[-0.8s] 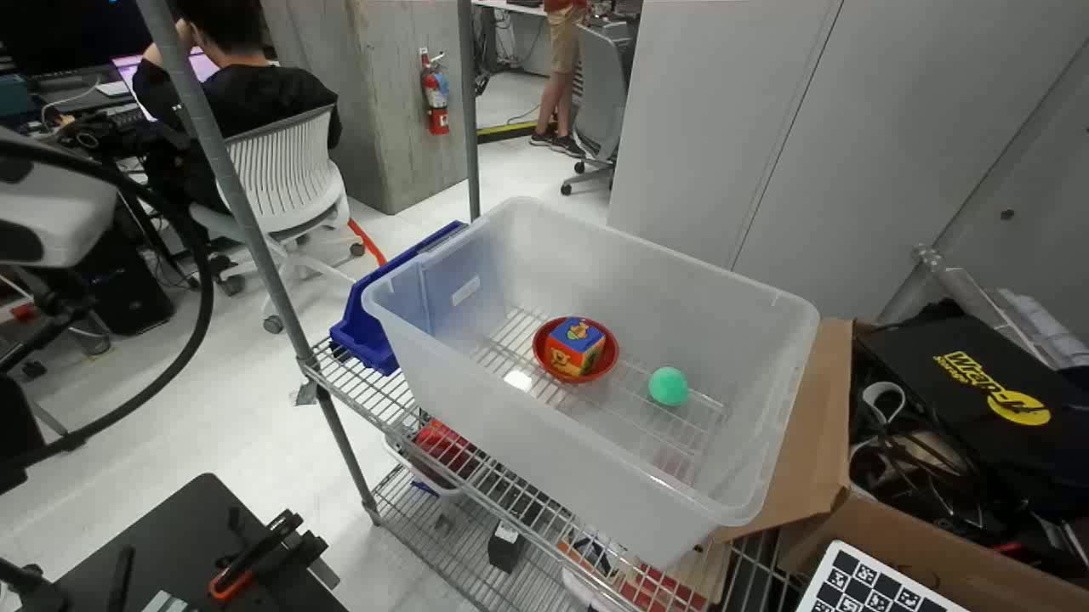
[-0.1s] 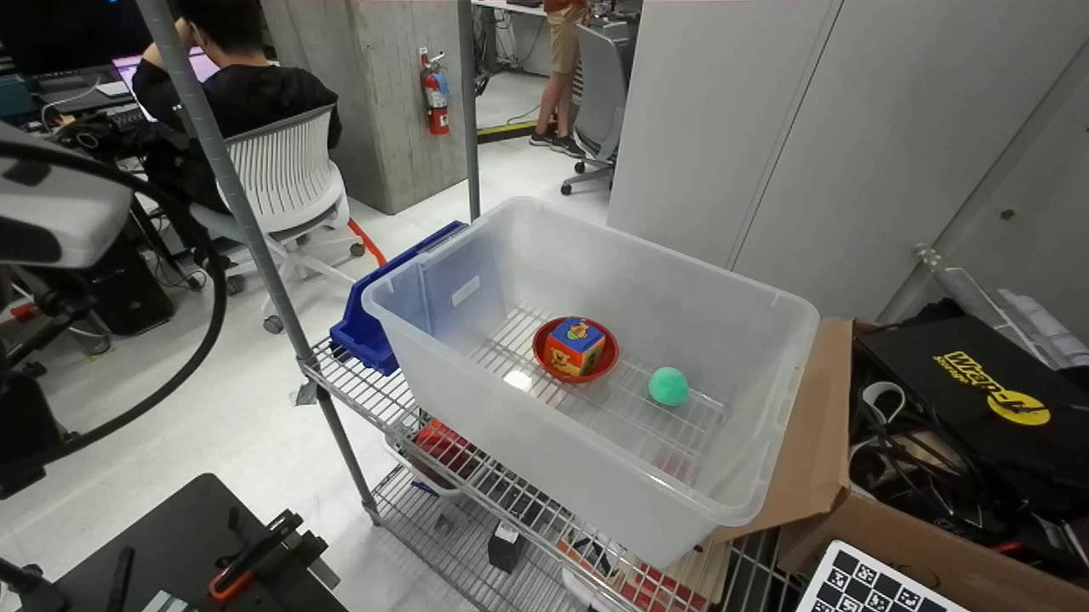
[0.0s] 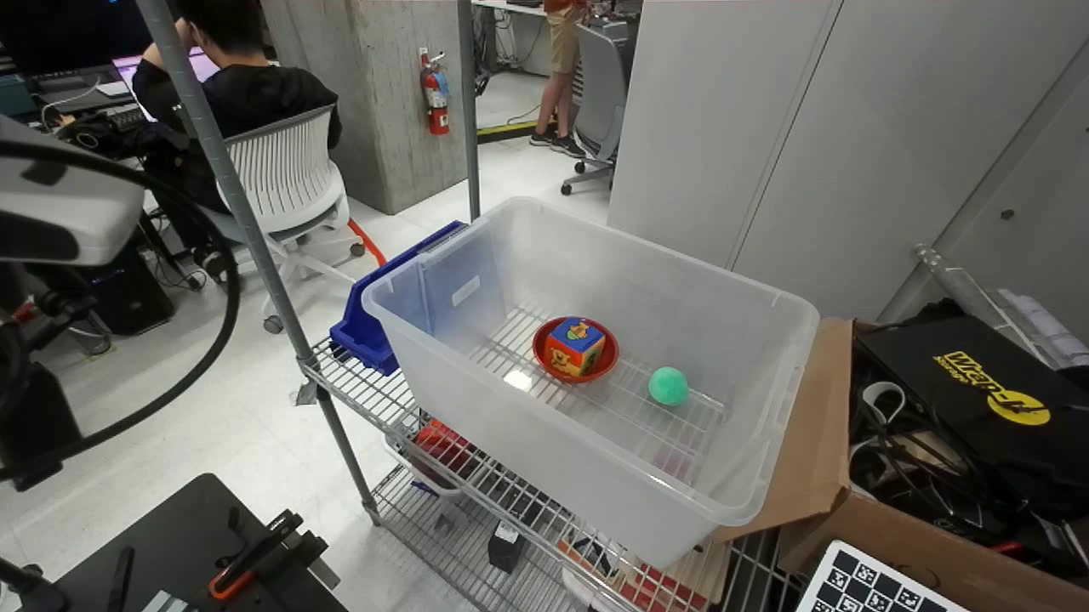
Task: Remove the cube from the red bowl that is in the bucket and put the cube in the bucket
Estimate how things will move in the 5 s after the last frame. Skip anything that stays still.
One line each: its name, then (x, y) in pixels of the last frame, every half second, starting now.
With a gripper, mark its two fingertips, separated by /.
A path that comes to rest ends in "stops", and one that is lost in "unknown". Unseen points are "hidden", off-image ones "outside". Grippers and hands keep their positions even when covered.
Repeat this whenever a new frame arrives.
multicolored toy cube: (575, 347) (575, 347) (575, 347) (575, 347) (575, 347) (577, 347) (578, 347) (577, 345) (572, 335) (579, 324) (600, 344)
gripper: (34, 479)/outside (262, 329)/(187, 276) (455, 247)/(398, 200) (570, 272)/(531, 226) (598, 331)/(567, 290) (591, 361)/(561, 325) (590, 366)/(563, 335) (588, 360)/(576, 348) (581, 344)/(581, 344) (587, 316)/(587, 316) (629, 343)/(629, 343)

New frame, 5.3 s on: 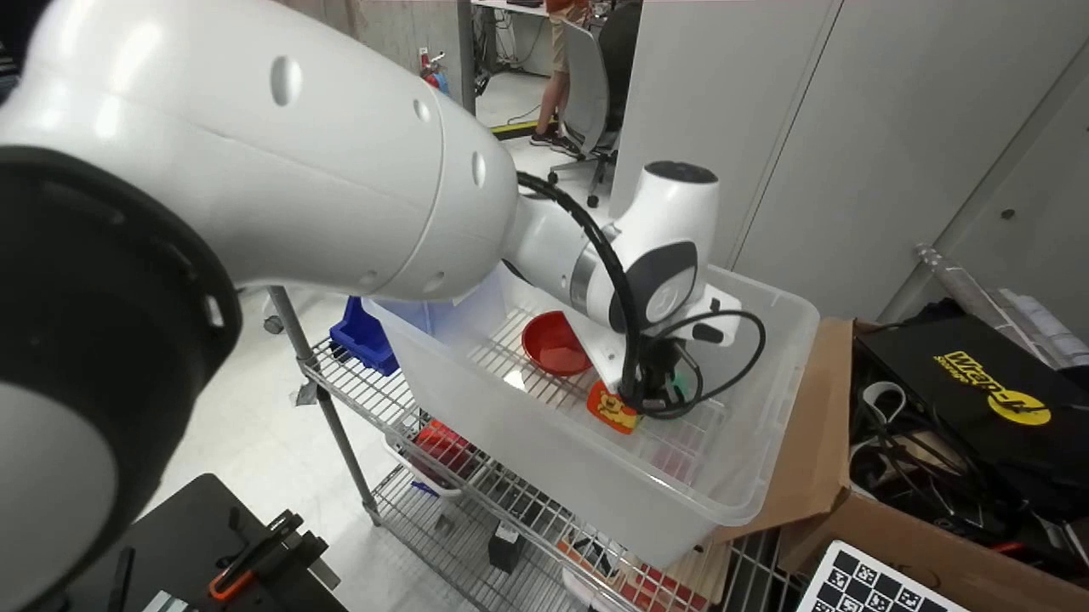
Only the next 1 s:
multicolored toy cube: (618, 401) (624, 438) (619, 432)
gripper: (643, 409)/(643, 409) (646, 467)/(645, 465) (646, 461)/(629, 434)

